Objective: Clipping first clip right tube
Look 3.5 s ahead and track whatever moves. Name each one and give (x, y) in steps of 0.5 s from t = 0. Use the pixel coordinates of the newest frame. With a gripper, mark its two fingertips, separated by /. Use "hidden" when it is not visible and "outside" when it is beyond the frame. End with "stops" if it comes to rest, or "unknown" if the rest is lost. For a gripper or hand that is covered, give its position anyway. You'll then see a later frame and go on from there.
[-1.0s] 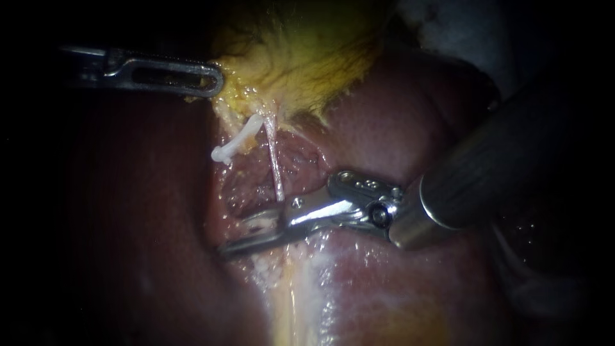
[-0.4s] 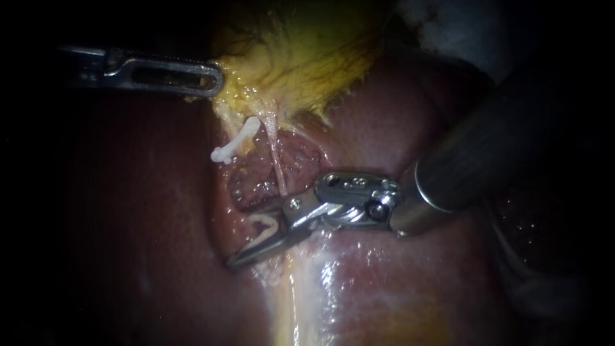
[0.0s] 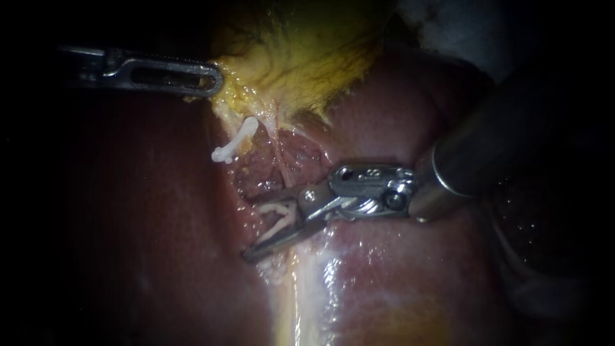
white surgical clip: (276, 220) (284, 203) (304, 190) (318, 207) (315, 214) (293, 225) (282, 247) (280, 251)
thin pink tissue tube: (287, 185) (288, 184) (281, 185) (277, 185) stops
right gripper: (253, 206)/(244, 258) (259, 185)/(258, 240) (274, 174)/(284, 229) (286, 192)/(301, 245) (285, 205)/(298, 248) (262, 218)/(276, 258) (250, 240)/(267, 281) (248, 244)/(265, 284)

